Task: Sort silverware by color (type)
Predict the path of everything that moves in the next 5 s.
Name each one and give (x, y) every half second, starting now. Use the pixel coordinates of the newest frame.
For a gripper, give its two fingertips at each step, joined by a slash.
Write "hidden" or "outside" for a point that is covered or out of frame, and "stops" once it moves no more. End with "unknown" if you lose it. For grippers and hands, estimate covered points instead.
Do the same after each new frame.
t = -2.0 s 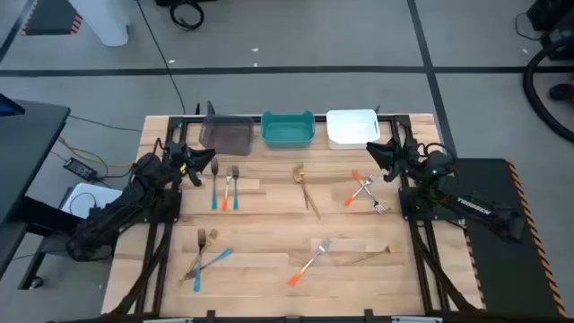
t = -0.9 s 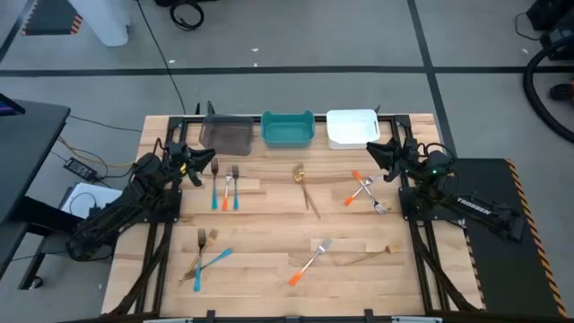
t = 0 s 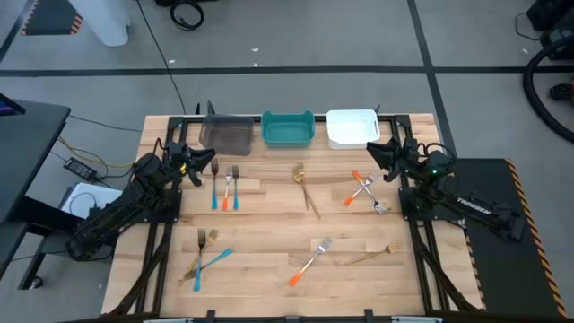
robot's left gripper: (215, 150)/(216, 153) (215, 150)/(216, 152) (213, 147)/(214, 150) (213, 146)/(214, 148) (208, 140)/(209, 141) (202, 134)/(204, 135) (196, 128)/(198, 130) (194, 112)/(198, 115) (197, 152)/(202, 152) (206, 164)/(210, 165) (242, 156)/(245, 158)
robot's right gripper: (367, 146)/(368, 143) (367, 146)/(368, 143) (367, 146)/(368, 143) (368, 145)/(369, 142) (382, 130)/(382, 128) (385, 126)/(385, 124) (387, 125)/(388, 122) (400, 98)/(403, 95) (379, 96)/(383, 94) (366, 100)/(370, 98) (351, 151)/(354, 148)

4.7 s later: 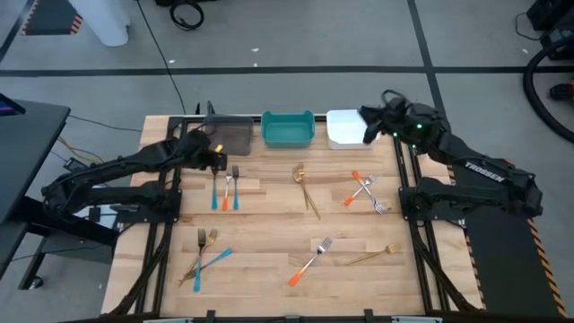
gold fork: (306, 191) (306, 191) (306, 191) (306, 191) (306, 191) (306, 191) (303, 179) (296, 149) (290, 118) (289, 124) (285, 126)
robot's left gripper: (221, 160)/(225, 160) (247, 157)/(249, 159) (248, 157)/(250, 160) (248, 157)/(250, 160) (248, 157)/(250, 160) (247, 157)/(250, 160) (247, 157)/(249, 160) (247, 156)/(249, 159) (246, 153)/(248, 156) stops
robot's right gripper: (356, 113)/(360, 110) (347, 164)/(349, 161) (317, 182)/(319, 180) (305, 192)/(308, 189) (305, 196)/(309, 193) (308, 199)/(312, 195) (315, 196)/(316, 195) (307, 183)/(308, 182) (291, 123)/(292, 122) (291, 127)/(292, 125) (298, 129)/(301, 124)

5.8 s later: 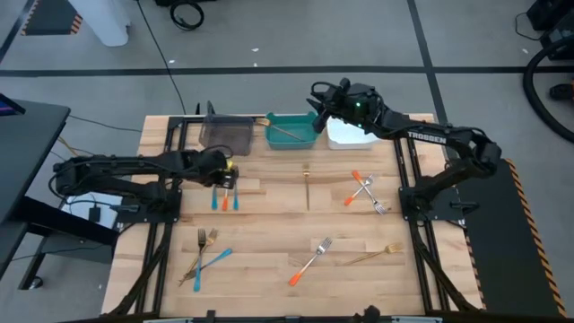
blue-handled dark fork: (214, 184) (215, 184) (217, 183) (218, 184) (222, 181) (222, 151) (218, 133) (220, 140) (225, 139) stops
robot's left gripper: (220, 180)/(225, 181) (211, 182)/(216, 182) (214, 184)/(219, 184) (218, 187)/(218, 187) (225, 184)/(225, 184) (226, 144)/(226, 145) (223, 127)/(224, 128) (225, 132)/(226, 133) (222, 126)/(224, 130) (242, 131)/(244, 135) (255, 139)/(258, 143)
robot's right gripper: (308, 99)/(312, 94) (311, 107)/(315, 102) (312, 110)/(316, 105) (313, 112)/(316, 106) (313, 111)/(316, 106) (313, 111)/(317, 106) (310, 115)/(314, 110) (307, 121)/(310, 116) (308, 132)/(311, 127) (342, 169)/(345, 165) (367, 191)/(371, 187)

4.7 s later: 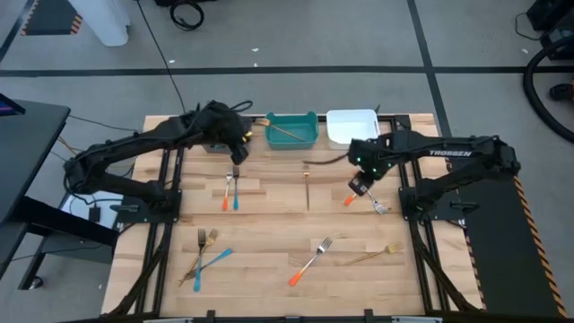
orange-handled silver fork: (360, 190) (360, 190) (360, 190) (360, 190) (360, 190) (360, 190) (359, 190) (359, 190) (359, 188) (353, 183) (346, 178)
robot's right gripper: (360, 184)/(364, 180) (372, 193)/(377, 190) (360, 194)/(362, 189) (344, 186)/(348, 183) (355, 184)/(361, 185) (360, 186)/(364, 188) (356, 192)/(360, 194) (355, 192)/(358, 194) (358, 193)/(359, 193) (349, 187)/(350, 187) (351, 179)/(354, 179)

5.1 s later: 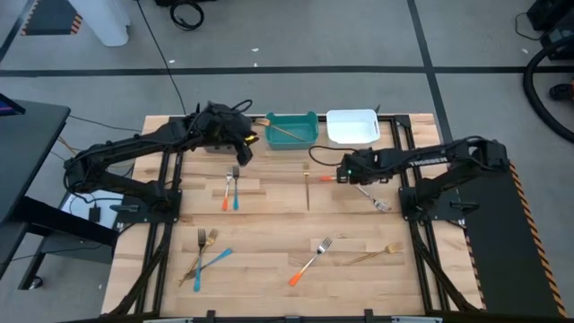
orange-handled silver fork: (345, 178) (345, 178) (345, 178) (344, 176) (343, 173) (342, 173) (341, 171) (342, 168) (342, 166) (347, 159) (351, 163)
robot's right gripper: (352, 179)/(356, 178) (358, 177)/(363, 176) (362, 173)/(368, 172) (360, 178)/(366, 177) (357, 181)/(362, 181) (357, 183)/(362, 183) (359, 183)/(359, 183) (357, 182)/(357, 182) (359, 171)/(359, 171) (357, 151)/(357, 151) (357, 146)/(357, 146)

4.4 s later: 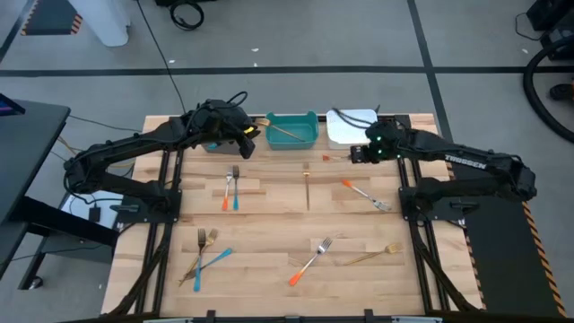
orange-handled silver fork: (346, 158) (350, 162) (353, 166) (353, 166) (353, 167) (352, 162) (352, 132) (353, 114) (351, 131) stops
robot's left gripper: (257, 127)/(260, 131) (258, 127)/(261, 130) (258, 127)/(261, 130) (258, 127)/(261, 130) (258, 127)/(261, 130) (258, 127)/(261, 130) (256, 125)/(260, 128) (254, 134)/(257, 136) (249, 140)/(253, 142) (234, 157)/(239, 158) (232, 176)/(237, 176)
robot's right gripper: (355, 155)/(355, 155) (358, 142)/(358, 142) (353, 160)/(356, 156) (353, 168)/(354, 163) (353, 172)/(354, 169) (349, 171)/(350, 170) (347, 102)/(348, 101) (351, 115)/(351, 114) (357, 123)/(358, 119) (362, 100)/(364, 95) (363, 93)/(366, 89)

